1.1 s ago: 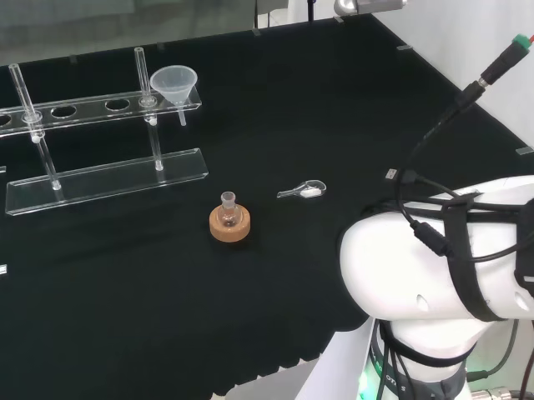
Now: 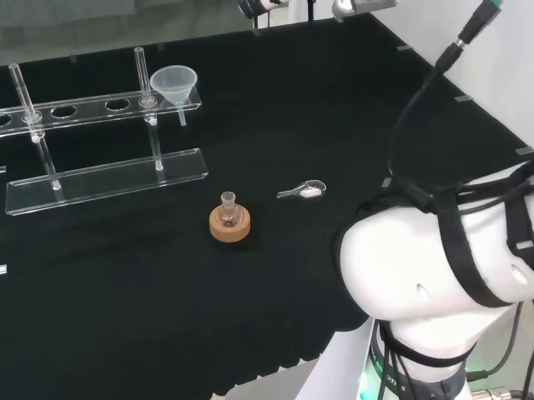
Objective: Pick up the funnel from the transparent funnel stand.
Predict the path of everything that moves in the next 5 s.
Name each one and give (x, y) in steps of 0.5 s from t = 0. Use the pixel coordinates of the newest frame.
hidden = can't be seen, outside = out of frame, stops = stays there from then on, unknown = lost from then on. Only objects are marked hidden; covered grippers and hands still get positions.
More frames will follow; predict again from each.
robot's hand: outside outside (226, 14) (196, 29) (175, 42) (166, 63) (163, 75) (165, 87) (171, 85) (175, 91) (180, 90)

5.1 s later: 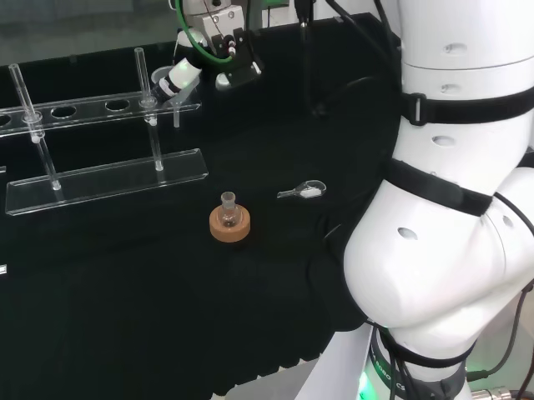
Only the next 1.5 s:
translucent plastic funnel: (175, 88) (177, 75) (177, 62) (178, 52)
robot's hand: (181, 89) (182, 81) (184, 67) (187, 54)

